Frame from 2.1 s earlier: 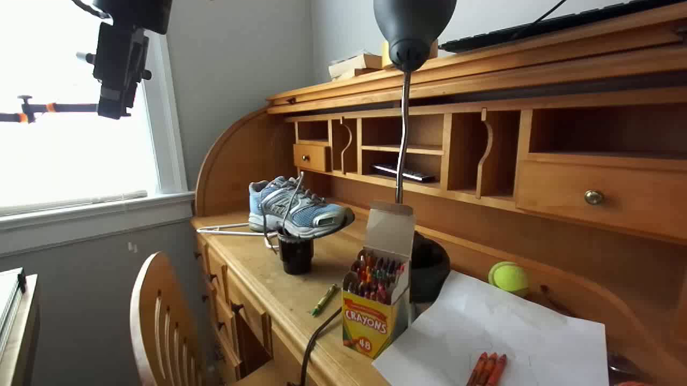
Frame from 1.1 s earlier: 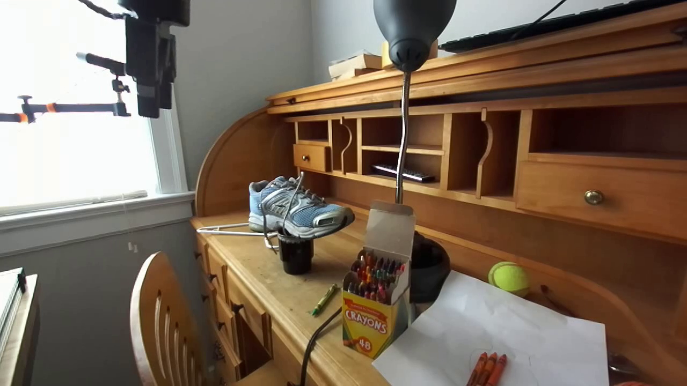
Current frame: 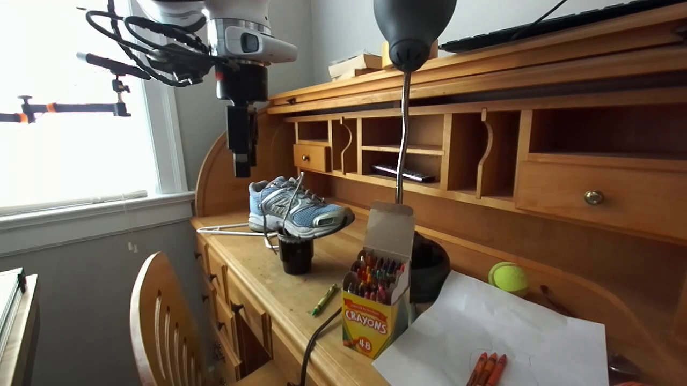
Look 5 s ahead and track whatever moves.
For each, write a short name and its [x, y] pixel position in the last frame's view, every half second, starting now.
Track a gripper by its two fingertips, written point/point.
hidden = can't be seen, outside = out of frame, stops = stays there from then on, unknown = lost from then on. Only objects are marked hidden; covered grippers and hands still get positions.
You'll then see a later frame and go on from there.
blue and gray sneaker: [299, 209] [299, 209] [299, 209] [300, 207] [302, 204] [308, 189] [292, 172] [286, 192] [310, 206] [319, 219] [324, 227]
gripper: [245, 177]/[250, 167] [264, 187]/[265, 177] [269, 200]/[270, 190] [276, 196]/[277, 193] [285, 192]/[285, 191] [294, 177]/[294, 176] [284, 160]/[284, 160] [282, 181]/[281, 180] [307, 193]/[306, 192] [324, 191]/[315, 185] [313, 174]/[300, 163]

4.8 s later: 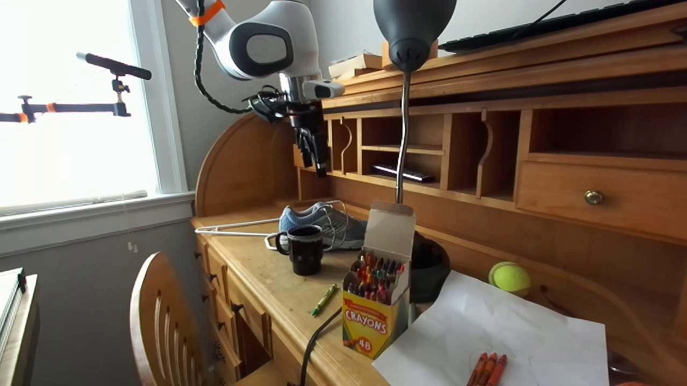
gripper: [322, 177]/[309, 168] [297, 183]/[283, 171] [272, 216]/[252, 201] [268, 238]/[243, 220] [268, 239]/[243, 221] [291, 254]/[259, 239] [311, 276]/[273, 262] [334, 283]/[295, 272] [334, 296]/[303, 284] [327, 302]/[318, 298] [319, 300]/[315, 298]

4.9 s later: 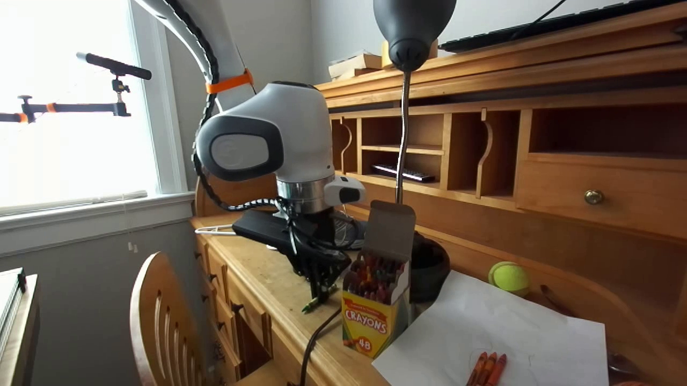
green crayon: [320, 299] [298, 284] [273, 263] [247, 252] [236, 254] [271, 252] [315, 259] [337, 260] [351, 261] [357, 270] [357, 270]
gripper: [323, 300]/[319, 299] [302, 289]/[297, 287] [278, 266]/[273, 265] [255, 254]/[249, 253] [246, 258]/[238, 258] [281, 255]/[271, 256] [327, 261]/[317, 262] [351, 260]/[342, 262] [359, 260]/[351, 262] [366, 265]/[358, 267] [364, 264]/[357, 265]

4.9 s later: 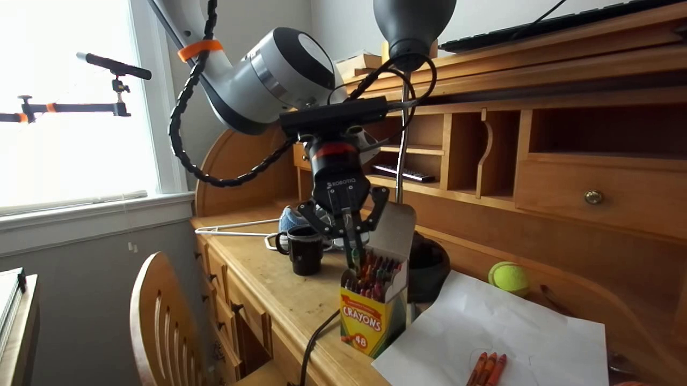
green crayon: [357, 270] [355, 269] [352, 267] [348, 263] [343, 259] [341, 256] [340, 256] [338, 263] [339, 268] [344, 272] [347, 277]
gripper: [364, 264]/[357, 266] [363, 262]/[356, 263] [358, 260]/[351, 262] [350, 259]/[343, 260] [350, 259]/[342, 260] [348, 257]/[341, 258] [348, 255]/[341, 257] [344, 264]/[337, 265] [345, 266]/[338, 267] [352, 269]/[345, 270] [357, 269]/[346, 271]

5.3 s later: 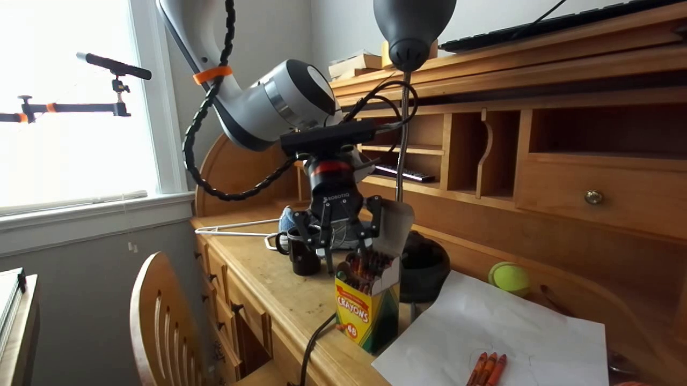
gripper: [368, 267]/[337, 274] [381, 255]/[321, 269] [373, 238]/[317, 255] [339, 234]/[292, 248] [308, 223]/[271, 238] [308, 223]/[271, 236] [336, 233]/[288, 242] [340, 255]/[293, 251] [347, 251]/[306, 239] [348, 265]/[310, 246] [354, 274]/[317, 252]

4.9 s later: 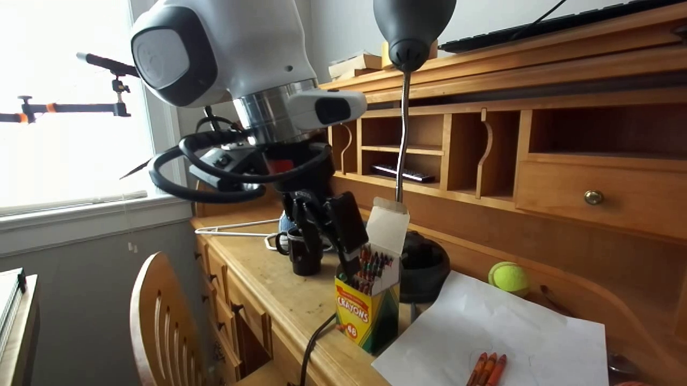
gripper: [353, 272]/[316, 251] [354, 284]/[318, 258] [352, 295]/[317, 267] [351, 292]/[317, 264] [350, 289]/[317, 262] [346, 300]/[313, 272] [346, 292]/[313, 269] [347, 278]/[314, 259] [344, 276]/[312, 257] [339, 281]/[310, 260] [331, 281]/[304, 260]

